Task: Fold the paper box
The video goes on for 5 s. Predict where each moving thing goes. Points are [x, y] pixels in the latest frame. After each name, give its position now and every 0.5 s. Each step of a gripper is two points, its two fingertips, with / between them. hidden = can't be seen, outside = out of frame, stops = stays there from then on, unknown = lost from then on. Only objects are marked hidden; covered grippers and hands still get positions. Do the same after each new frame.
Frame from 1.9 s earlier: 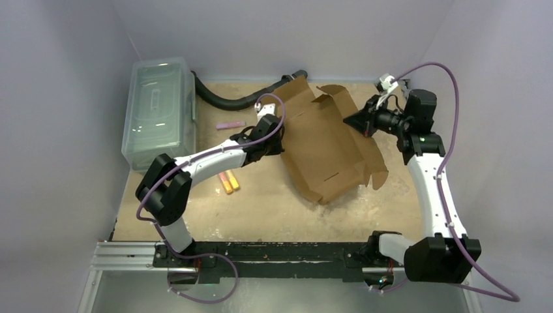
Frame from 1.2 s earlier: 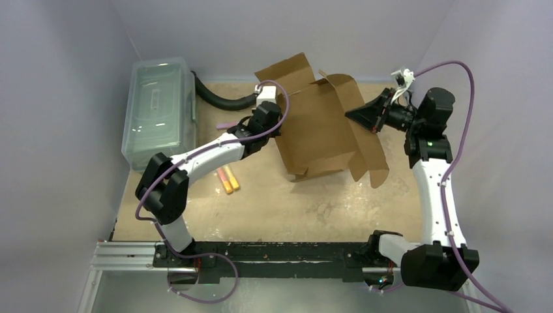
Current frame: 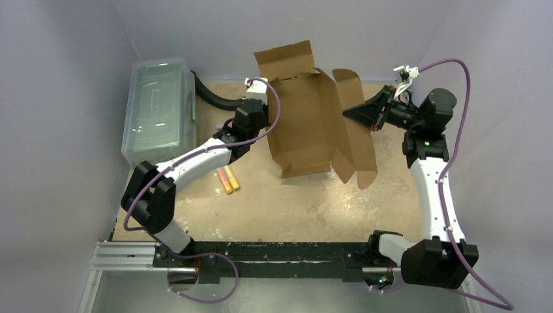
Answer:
brown cardboard box: [314, 118] [314, 121] [315, 124] [315, 124] [313, 127] [312, 130] [311, 134] [310, 137] [309, 140] stops
robot's left gripper: [263, 107]/[264, 107] [271, 113]/[272, 113] [270, 116]/[271, 116] [273, 117]/[275, 117] [268, 122]/[279, 123] [243, 121]/[264, 125] [224, 75]/[242, 76] [249, 90]/[260, 86] [262, 89]/[272, 89] [263, 98]/[274, 100] [257, 99]/[267, 97]
robot's right gripper: [343, 111]/[343, 111] [339, 118]/[340, 118] [340, 125]/[340, 125] [340, 128]/[340, 127] [341, 132]/[341, 131] [348, 130]/[348, 129] [348, 131]/[348, 131] [348, 132]/[348, 131] [349, 128]/[349, 128] [353, 118]/[354, 118] [356, 117]/[357, 117]

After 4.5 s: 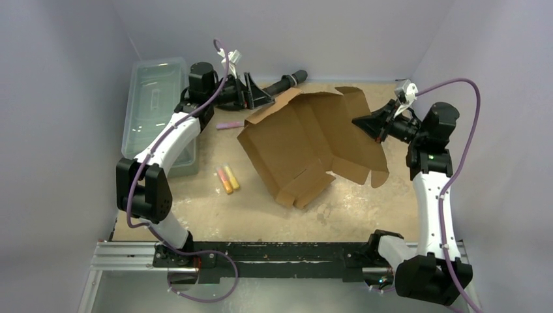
brown cardboard box: [310, 144] [311, 144] [310, 143] [310, 133] [310, 123] [312, 114] [314, 109] [322, 130] [322, 149] [317, 154] [313, 160]
robot's left gripper: [263, 98]/[274, 100] [257, 99]/[267, 97] [262, 105]/[272, 104] [260, 108]/[272, 108] [262, 92]/[274, 92] [266, 85]/[279, 85] [271, 90]/[284, 90] [270, 120]/[282, 119] [267, 136]/[278, 134] [258, 121]/[271, 126] [266, 100]/[280, 119]
robot's right gripper: [353, 118]/[354, 118] [356, 117]/[357, 117] [353, 116]/[353, 116] [345, 106]/[346, 106] [346, 92]/[346, 92] [347, 71]/[347, 70] [338, 67]/[338, 66] [330, 86]/[330, 86] [326, 107]/[326, 107] [325, 112]/[326, 112] [324, 108]/[324, 108]

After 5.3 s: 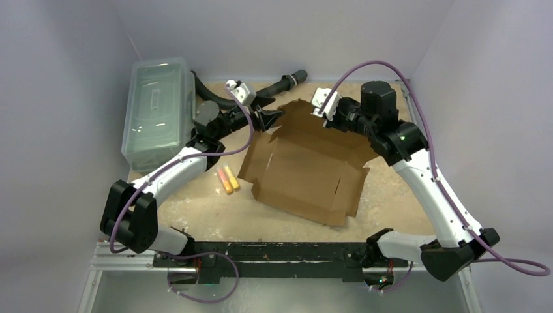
brown cardboard box: [310, 163] [308, 159] [305, 154] [304, 144] [324, 100] [326, 97] [323, 109] [322, 122] [321, 135] [320, 148] [319, 161]
robot's left gripper: [276, 99]/[284, 110] [285, 102]/[285, 103] [284, 101]/[285, 102] [277, 91]/[288, 104] [230, 109]/[249, 111] [257, 149]/[268, 145] [250, 146]/[263, 143] [231, 131]/[250, 131] [239, 155]/[255, 152] [248, 152]/[265, 156] [255, 138]/[274, 150]
robot's right gripper: [323, 109]/[323, 109] [321, 105]/[323, 101] [323, 114]/[326, 105] [326, 105]/[326, 104] [358, 69]/[358, 69] [337, 93]/[337, 93] [337, 101]/[337, 101] [361, 97]/[361, 96] [342, 113]/[342, 113] [331, 120]/[331, 120] [331, 123]/[331, 123]

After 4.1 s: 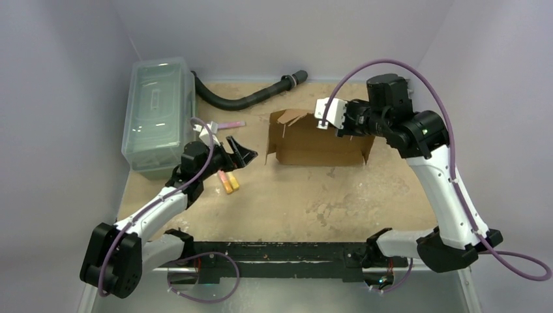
brown cardboard box: [321, 138] [320, 151] [319, 164] [318, 170] [317, 163] [316, 157] [316, 151] [317, 139] [312, 130] [309, 133] [313, 130]
robot's left gripper: [240, 156]/[256, 153] [250, 142]/[268, 152] [257, 137]/[277, 148] [262, 134]/[277, 142] [263, 134]/[278, 140] [254, 133]/[274, 137] [260, 135]/[270, 137] [264, 119]/[265, 120] [264, 117]/[265, 118] [260, 125]/[261, 125] [262, 120]/[263, 120]
robot's right gripper: [338, 117]/[339, 116] [331, 120]/[331, 119] [330, 124]/[330, 124] [330, 124]/[330, 123] [331, 118]/[332, 118] [332, 113]/[332, 112] [333, 112]/[333, 111] [332, 94]/[332, 93] [324, 116]/[324, 116] stops

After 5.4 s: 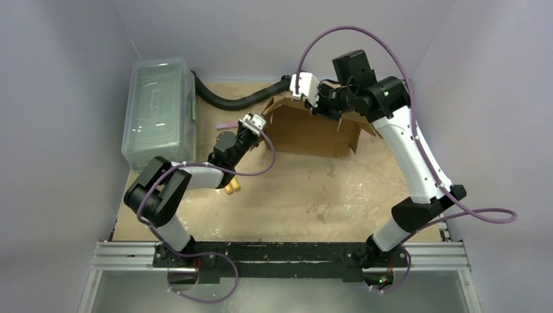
brown cardboard box: [315, 127] [318, 120] [314, 123] [314, 125] [308, 147] [307, 152] [320, 134] [326, 127] [322, 132] [320, 130] [316, 121]
robot's left gripper: [262, 119]/[263, 119] [265, 109]/[266, 110] [263, 116]/[265, 118] [261, 124]/[266, 128] [255, 124]/[265, 129] [255, 131]/[263, 134] [275, 94]/[278, 94] [279, 116]/[280, 116] [275, 113]/[276, 113] [276, 112]/[276, 112] [271, 107]/[272, 108]
robot's right gripper: [315, 111]/[315, 111] [314, 109]/[315, 109] [312, 109]/[312, 109] [310, 109]/[310, 109] [314, 115]/[314, 115] [316, 117]/[316, 116] [337, 81]/[337, 81] [325, 123]/[325, 122] [329, 113]/[329, 112] [319, 110]/[320, 110] [316, 102]/[316, 102]

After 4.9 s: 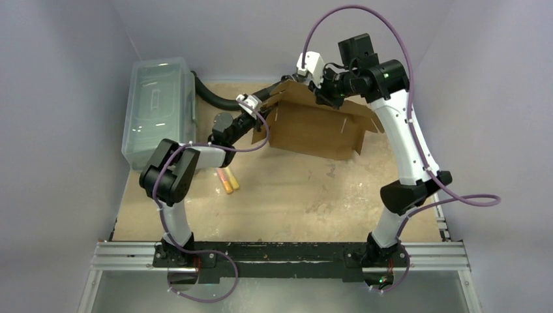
brown cardboard box: [316, 121] [316, 123] [315, 133] [310, 147] [307, 144] [306, 136] [305, 129] [304, 141] [310, 123] [321, 116] [311, 105]
robot's left gripper: [272, 107]/[273, 107] [267, 110]/[269, 112] [265, 113]/[271, 118] [258, 116]/[266, 119] [238, 113]/[249, 112] [220, 127]/[231, 126] [213, 151]/[222, 148] [232, 168]/[239, 165] [231, 148]/[242, 145] [228, 138]/[241, 136] [226, 131]/[241, 132]
robot's right gripper: [318, 101]/[318, 100] [313, 101]/[313, 101] [316, 104]/[316, 103] [321, 104]/[321, 104] [322, 102]/[322, 102] [324, 99]/[324, 99] [332, 89]/[332, 88] [316, 116]/[316, 115] [334, 81]/[334, 80] [315, 131]/[315, 130] [320, 98]/[320, 97]

